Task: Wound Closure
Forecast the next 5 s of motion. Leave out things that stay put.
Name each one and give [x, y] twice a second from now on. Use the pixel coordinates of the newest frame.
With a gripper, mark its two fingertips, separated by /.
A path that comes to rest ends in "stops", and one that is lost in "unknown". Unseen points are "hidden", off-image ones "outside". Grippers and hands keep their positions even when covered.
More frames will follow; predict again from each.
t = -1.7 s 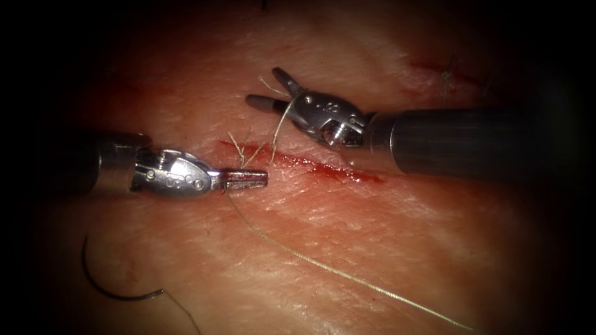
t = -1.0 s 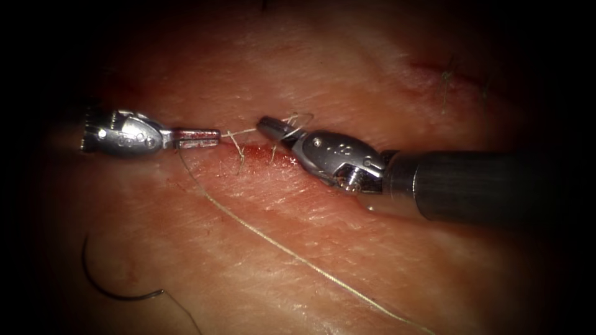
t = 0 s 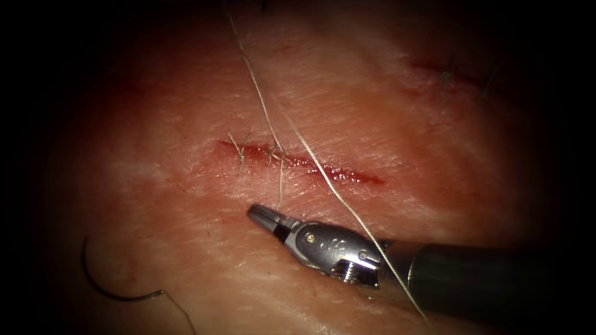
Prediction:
curved suture needle: [108, 282] [105, 287] [103, 291] [102, 294] [100, 295] [99, 295] [100, 292] stops
long suture thread: [303, 149] [313, 149] [323, 149] [328, 150] [323, 152] [310, 154] [265, 154] [220, 154] [187, 159] [160, 163] [150, 161]
short suture tail piece: [280, 195] [269, 215] [264, 231] [268, 239] [270, 244] [271, 247] [265, 241] [258, 234] stops
right gripper: [252, 207]/[248, 214] [244, 233]/[240, 240] [243, 253]/[239, 260] [249, 262]/[246, 270] [252, 269]/[248, 277] [258, 269]/[253, 281] [284, 240]/[269, 273] [310, 212]/[286, 266] [260, 126]/[236, 170] [249, 111]/[227, 152] [243, 116]/[222, 156]

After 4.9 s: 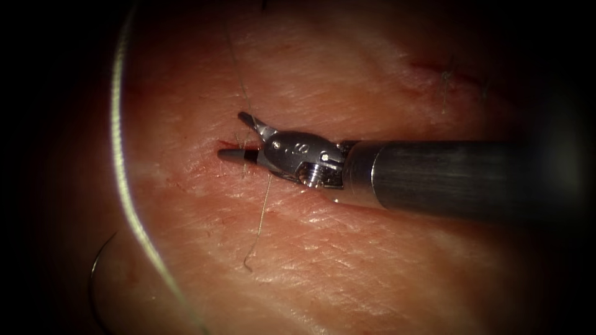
long suture thread: [149, 163] [156, 156] [163, 149] [124, 193] [111, 202] [101, 181] [60, 197] [78, 217] [95, 221] [85, 221] [116, 225]
left gripper: outside outside outside outside outside [208, 98]/[203, 190] [140, 130]/[134, 215] [171, 190]/[158, 263] [190, 178]/[178, 251] [165, 153]/[159, 230] [218, 181]/[210, 255]
right gripper: [239, 114]/[219, 154] [258, 125]/[237, 167] [276, 137]/[254, 181] [306, 165]/[285, 210] [324, 184]/[302, 229] [322, 190]/[300, 235] [319, 197]/[297, 241] [315, 199]/[293, 244] [314, 201]/[292, 246] [313, 202]/[291, 246] [309, 204]/[287, 248]

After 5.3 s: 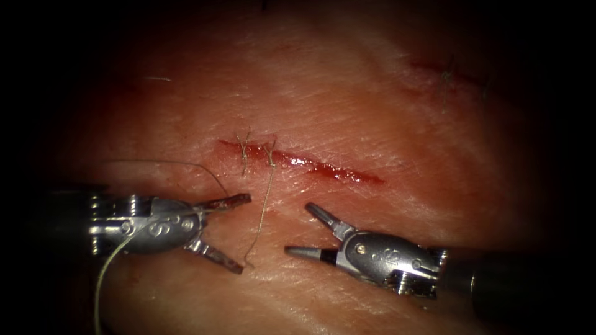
long suture thread: [135, 228] [135, 225] [121, 242] [130, 191] [129, 191] [128, 191] [127, 191] [130, 191] [143, 191] stops
short suture tail piece: [258, 234] [258, 234] [258, 234] [258, 234] [258, 234] [258, 234] [260, 232] [264, 210] [255, 165] [251, 162] [246, 160]
left gripper: [250, 197]/[241, 271] [250, 205]/[243, 264] [190, 206]/[183, 274] [134, 226]/[129, 283] [177, 225]/[174, 278] [220, 223]/[219, 273] [256, 224]/[257, 263] [263, 218]/[263, 226] [259, 158]/[259, 167] [255, 155]/[254, 164] [250, 151]/[250, 161]
right gripper: [307, 205]/[285, 249] [303, 207]/[281, 252] [283, 197]/[262, 245] [271, 200]/[249, 248] [282, 205]/[261, 253] [292, 210]/[273, 258] [301, 214]/[282, 262] [299, 207]/[280, 255] [281, 176]/[266, 223] [267, 157]/[251, 204] [253, 139]/[236, 184]

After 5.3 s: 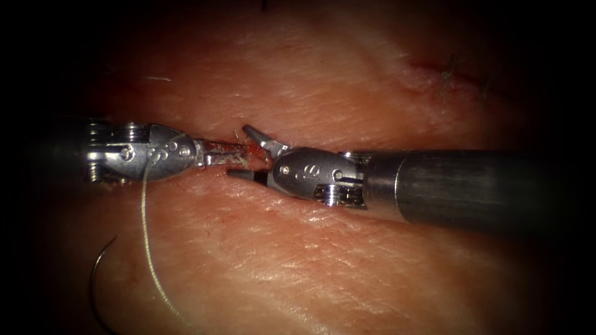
short suture tail piece: [243, 158] [245, 158] [241, 161] [188, 166] [123, 217] [169, 123] [211, 53] [233, 82] [246, 94] stops
left gripper: [248, 149]/[247, 159] [250, 154]/[250, 164] [245, 156]/[244, 167] [183, 165]/[183, 175] [124, 216]/[123, 225] [166, 120]/[165, 129] [204, 43]/[203, 58] [227, 41]/[228, 92] [222, 46]/[227, 117] [206, 44]/[213, 119] [186, 14]/[201, 78]
right gripper: [244, 128]/[227, 172] [230, 122]/[214, 167] [237, 119]/[221, 167] [312, 150]/[288, 199] [342, 156]/[319, 205] [340, 160]/[317, 208] [338, 164]/[316, 211] [335, 164]/[313, 211] [333, 165]/[310, 213] [331, 167]/[307, 215] [339, 171]/[317, 218]

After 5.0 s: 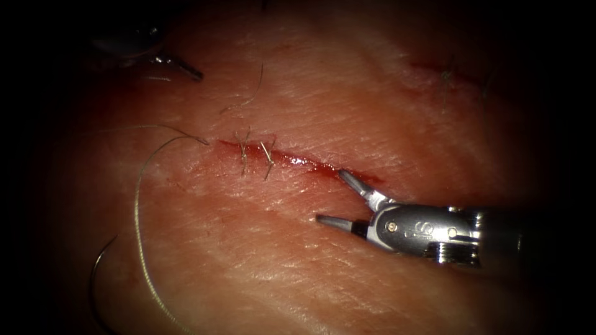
curved suture needle: [101, 288] [101, 288] [101, 288] [101, 288] [101, 288] [101, 288] [102, 288] [100, 266] [153, 235] [242, 198] [230, 204]
long suture thread: [142, 191] [142, 191] [142, 191] [142, 191] [142, 191] [142, 191] [139, 192] [159, 200] [207, 211] [276, 223] [289, 228]
left gripper: [186, 14]/[201, 78] [116, 126]/[118, 194] [82, 224]/[73, 287] [114, 237]/[105, 301] [132, 259]/[114, 321] [112, 268]/[97, 319] [113, 275]/[101, 311] [111, 268]/[104, 285] [163, 245]/[159, 255] [252, 209]/[248, 219] [240, 215]/[236, 226]
right gripper: [339, 171]/[317, 218] [343, 175]/[319, 221] [339, 179]/[317, 225] [337, 180]/[315, 228] [336, 181]/[313, 229] [334, 182]/[311, 230] [330, 184]/[308, 232] [328, 184]/[306, 233] [345, 180]/[322, 227] [383, 168]/[359, 216] [360, 147]/[336, 196]

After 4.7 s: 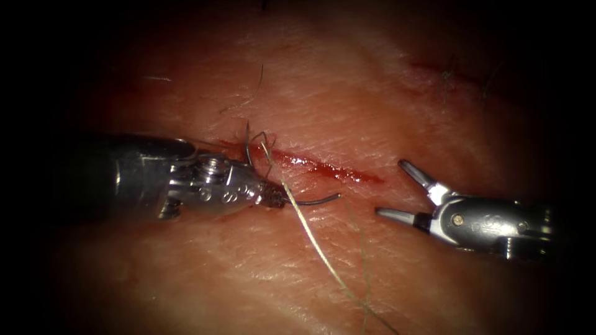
curved suture needle: [278, 181] [197, 220] [182, 232] [179, 229] [180, 219] [183, 207] [253, 150] [255, 145] [249, 135] [223, 117] [210, 108]
long suture thread: [305, 228] [277, 228] [274, 228] [318, 214] [368, 222] [400, 251] [428, 247] [428, 228] [421, 209] [402, 208] [377, 214]
left gripper: [287, 194]/[283, 204] [209, 230]/[204, 240] [194, 243]/[190, 253] [191, 240]/[187, 250] [192, 230]/[188, 240] [195, 217]/[192, 227] [269, 163]/[267, 174] [270, 156]/[268, 168] [265, 146]/[263, 158] [239, 128]/[237, 140] [227, 118]/[225, 130]
right gripper: [400, 162]/[376, 211] [332, 137]/[309, 185] [245, 114]/[225, 166] [336, 125]/[327, 149] outside outside outside [494, 110]/[490, 117] [384, 94]/[360, 139] [405, 97]/[376, 148] outside

